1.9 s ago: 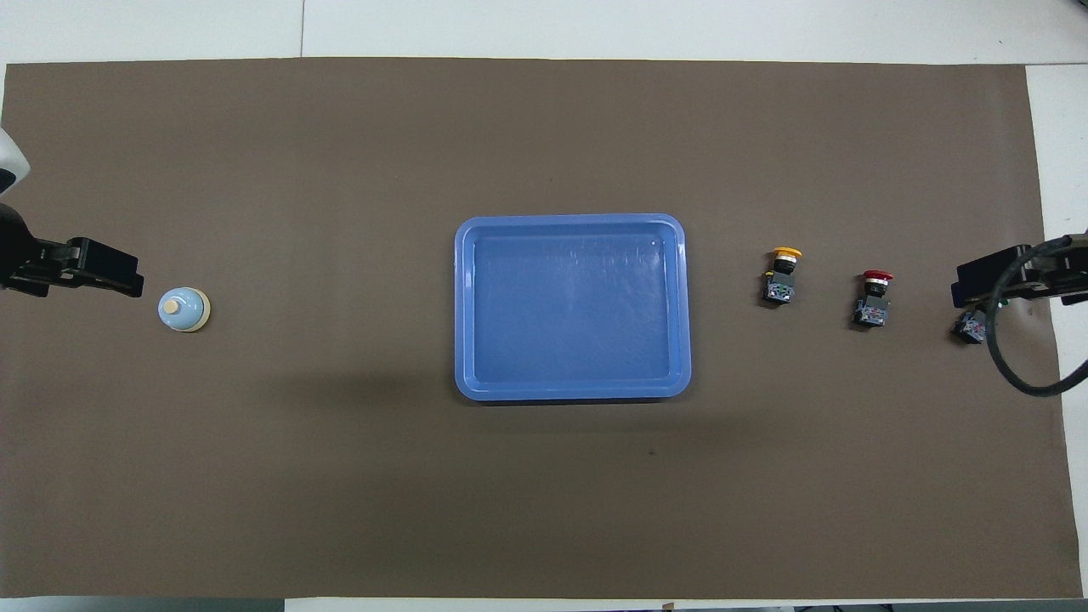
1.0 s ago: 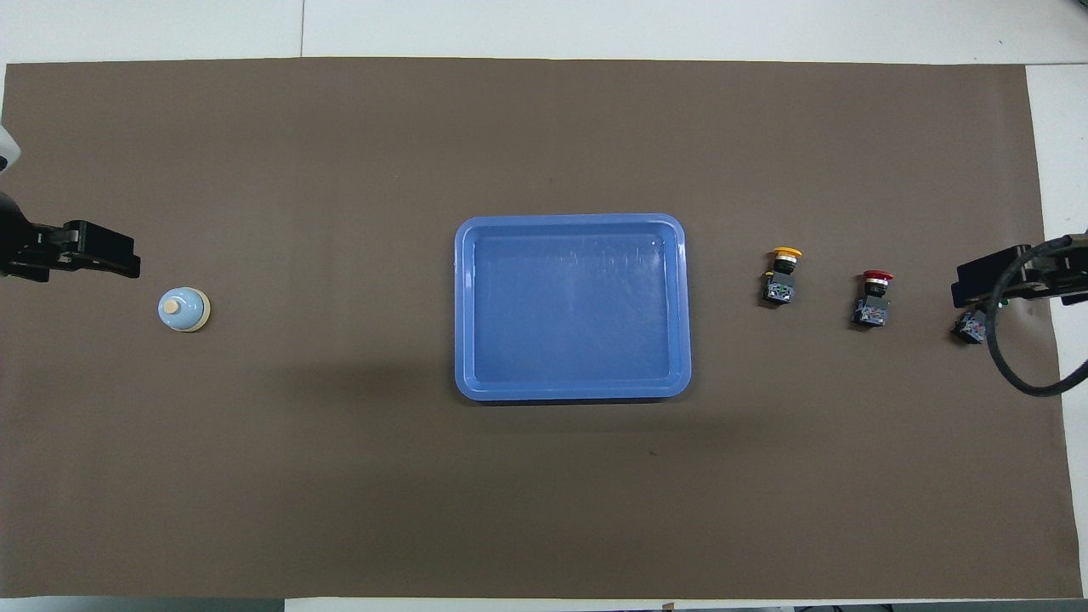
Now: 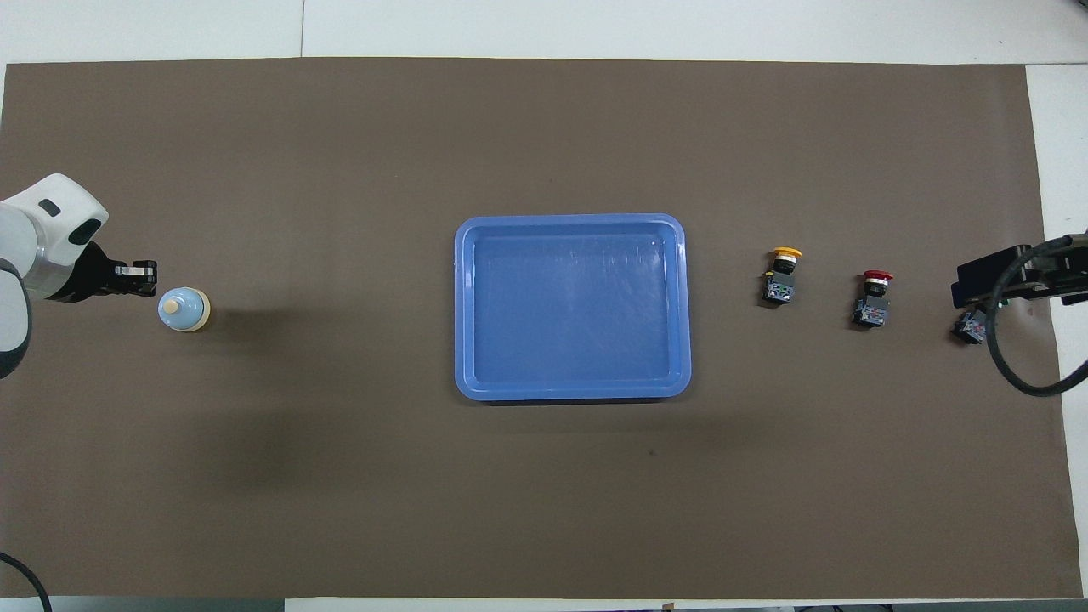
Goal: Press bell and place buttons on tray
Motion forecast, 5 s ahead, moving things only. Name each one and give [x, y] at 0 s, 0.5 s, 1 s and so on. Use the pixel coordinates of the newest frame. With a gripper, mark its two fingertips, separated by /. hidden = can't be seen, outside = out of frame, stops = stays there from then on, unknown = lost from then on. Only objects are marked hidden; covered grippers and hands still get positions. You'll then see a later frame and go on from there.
robot's left gripper: [146, 286]/[145, 286] [161, 298]/[161, 298] [175, 288]/[150, 291] [148, 253]/[71, 254] [122, 275]/[38, 276] [133, 286]/[48, 284] [138, 284]/[52, 281] [138, 288]/[52, 285] [133, 287]/[48, 284] stops
robot's right gripper: [1066, 291]/[963, 295] [1066, 291]/[963, 295] [1066, 291]/[963, 295] [1066, 291]/[963, 295] [1066, 291]/[963, 295] outside/[989, 293] [1011, 296]/[918, 299] [860, 290]/[789, 288] [815, 274]/[754, 271] [802, 274]/[746, 271] [786, 280]/[762, 279]

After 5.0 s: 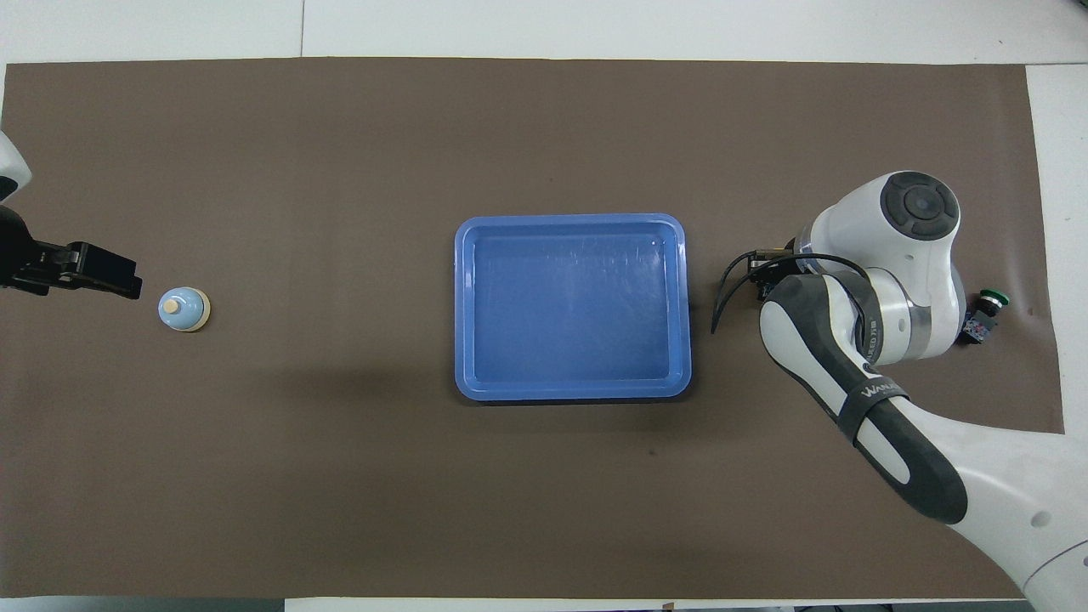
yellow push button: [780, 277] hidden hidden hidden hidden [636, 304] stops
red push button: hidden hidden [872, 299] [872, 299] [872, 299] [872, 299] [872, 299] [872, 299] [870, 299] [824, 280] [713, 266]
robot's right gripper: [786, 280]/[762, 279] [764, 254]/[737, 255] [649, 284]/[623, 288] [645, 303]/[620, 306] [654, 306]/[616, 308] [775, 273]/[707, 271] [919, 280]/[853, 271] [914, 299]/[855, 290] [895, 304]/[851, 298] [868, 300]/[842, 298] [750, 273]/[721, 272]

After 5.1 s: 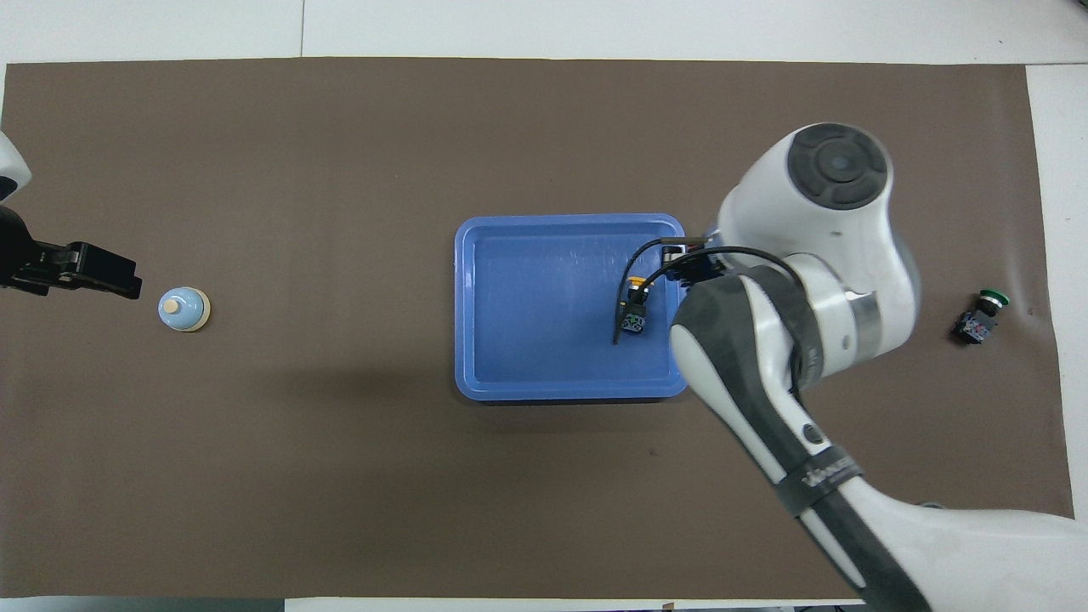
red push button: [682, 269] hidden hidden [580, 291] stops
green push button: [979, 316] [979, 316] [979, 316] [979, 316] [979, 316] [979, 316] [979, 316] [979, 316] [979, 317] [979, 301] [901, 273]
robot's right gripper: [723, 279]/[693, 277] [592, 295]/[565, 292] [592, 297]/[567, 294] [624, 293]/[569, 279] [854, 251]/[781, 236] [1025, 276]/[957, 262] [1013, 317]/[949, 296] [1032, 341]/[972, 312] [1005, 340]/[956, 317] [986, 334]/[959, 322] [956, 276]/[921, 270]

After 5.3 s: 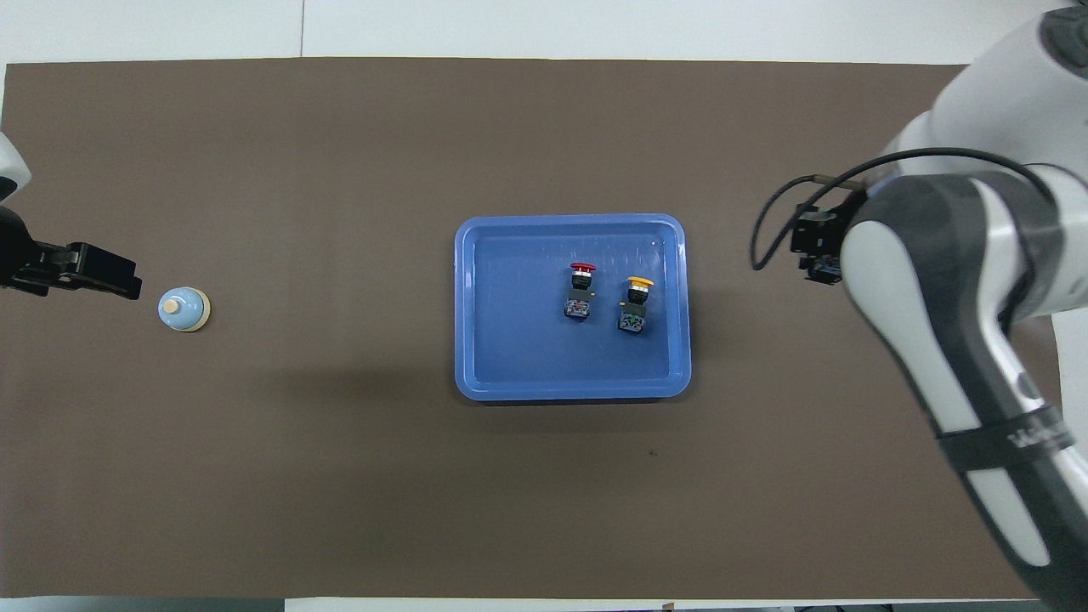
green push button: [823, 252] hidden hidden hidden hidden [520, 294] stops
robot's left gripper: [127, 287]/[41, 285] [127, 287]/[41, 285] [127, 287]/[41, 285] [127, 287]/[41, 285] [127, 287]/[41, 285] [127, 287]/[41, 285] [127, 287]/[41, 285] [111, 281]/[59, 280] [91, 291]/[90, 292] [131, 298]/[131, 298] [134, 294]/[134, 294]
robot's right gripper: [845, 267]/[811, 260] [569, 324]/[539, 318] [541, 304]/[515, 298] [536, 300]/[509, 298] [545, 305]/[500, 301] [674, 254]/[606, 244] [899, 232]/[823, 237] [1011, 291]/[922, 297] [1020, 298]/[925, 309] [1049, 289]/[949, 298] [1066, 288]/[965, 296]

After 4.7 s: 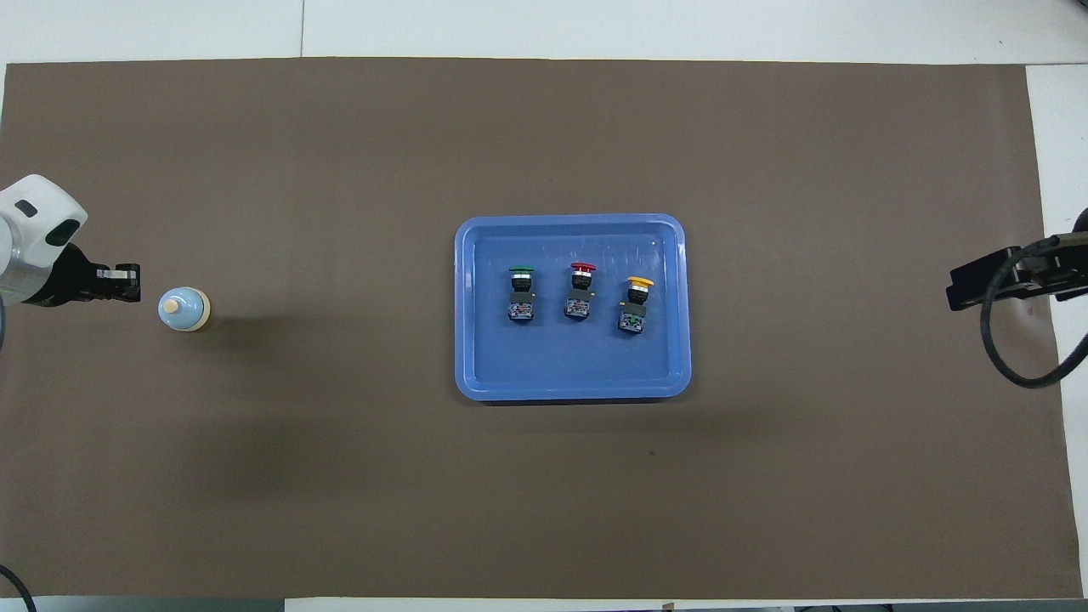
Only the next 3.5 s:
robot's left gripper: [131, 291]/[130, 291] [150, 303]/[149, 303] [164, 305]/[164, 305] [140, 291]/[139, 291] [113, 309]/[50, 313] [113, 335]/[25, 340] [117, 312]/[31, 316] [119, 299]/[32, 302]

